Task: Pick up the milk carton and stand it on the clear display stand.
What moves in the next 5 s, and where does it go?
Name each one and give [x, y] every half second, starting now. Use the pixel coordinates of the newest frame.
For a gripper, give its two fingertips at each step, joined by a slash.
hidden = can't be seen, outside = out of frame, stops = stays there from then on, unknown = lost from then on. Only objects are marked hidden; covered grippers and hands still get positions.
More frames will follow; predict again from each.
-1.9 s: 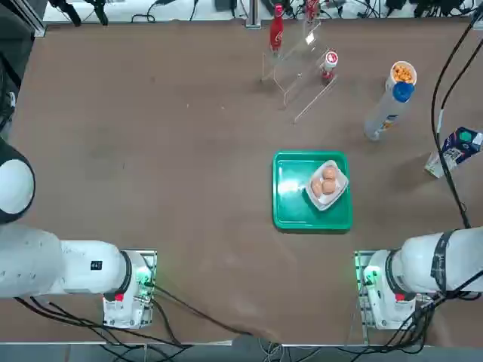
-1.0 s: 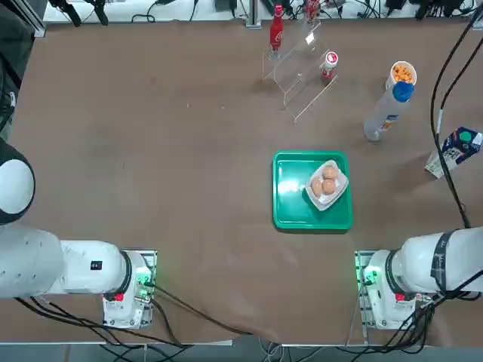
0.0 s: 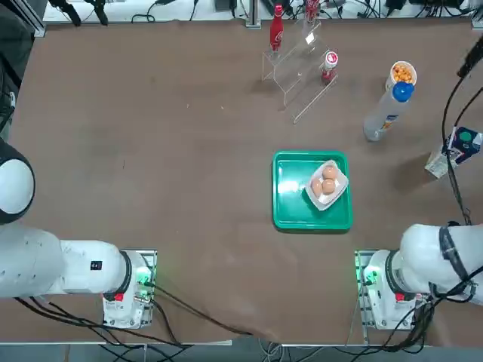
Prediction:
right gripper: [460, 75]/[471, 63] [462, 106]/[466, 95] [463, 122]/[469, 105] [463, 134]/[471, 111] [462, 141]/[468, 118] [460, 147]/[466, 122] [461, 151]/[465, 127] [461, 154]/[464, 130] [462, 156]/[464, 131] [464, 154]/[463, 132] [465, 152]/[463, 133]

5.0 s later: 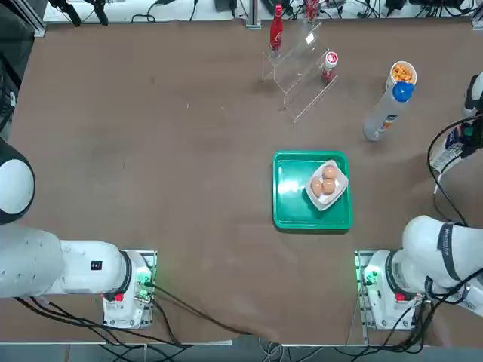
blue and white milk carton: [457, 147] [462, 113] [468, 79] [460, 52] [435, 39] [411, 32] [387, 30] [365, 32] [343, 35] [327, 37] [319, 38]
right gripper: [465, 152]/[463, 133] [472, 114]/[468, 97] [479, 77]/[474, 62] [471, 49]/[466, 33] [448, 31]/[442, 17] [421, 23]/[417, 12] [392, 20]/[393, 9] [368, 22]/[372, 11] [342, 26]/[350, 14] [327, 31]/[334, 17] [319, 34]/[325, 19]

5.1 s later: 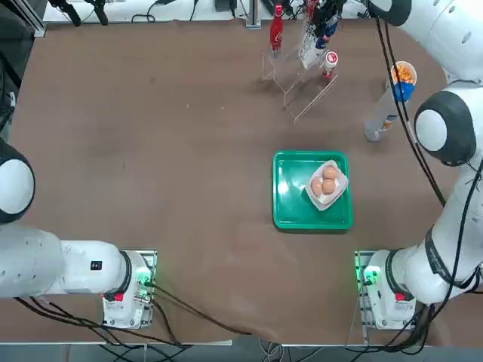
right gripper: [317, 35]/[323, 20] [313, 35]/[319, 20] [310, 37]/[317, 22] [308, 40]/[315, 24] [306, 39]/[315, 24] [304, 36]/[315, 21] [302, 30]/[315, 17] [302, 21]/[318, 11] [303, 11]/[326, 5] outside outside

